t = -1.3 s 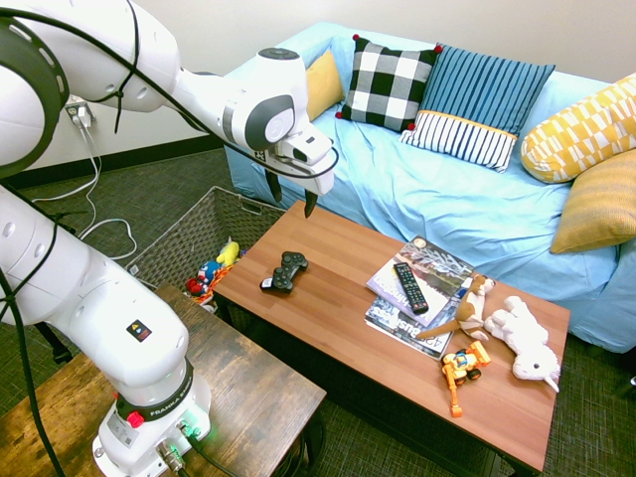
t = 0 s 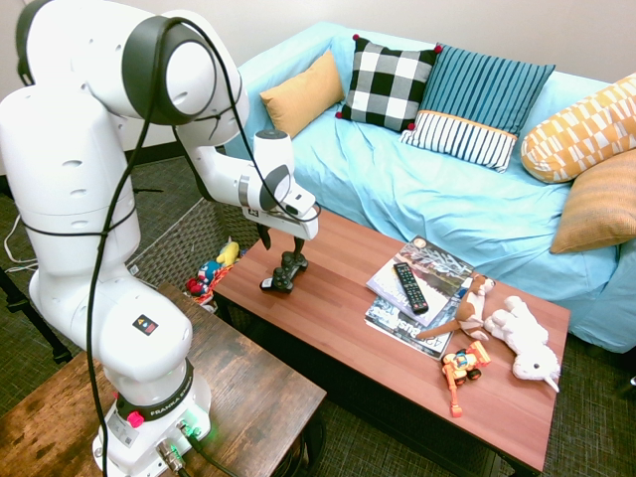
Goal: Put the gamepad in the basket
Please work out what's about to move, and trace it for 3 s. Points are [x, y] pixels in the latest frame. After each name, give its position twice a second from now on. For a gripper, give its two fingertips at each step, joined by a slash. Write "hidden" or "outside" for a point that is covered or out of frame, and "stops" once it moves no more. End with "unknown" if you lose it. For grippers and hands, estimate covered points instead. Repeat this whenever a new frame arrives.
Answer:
black gamepad: [285, 272] [285, 272] [285, 272] [285, 265] [284, 258] [248, 213] [211, 218]
gripper: [297, 256]/[272, 247] [300, 270]/[278, 259] [300, 279]/[278, 268] [298, 280]/[279, 270] [296, 265]/[282, 258] [263, 215]/[248, 211] [221, 222]/[208, 219]

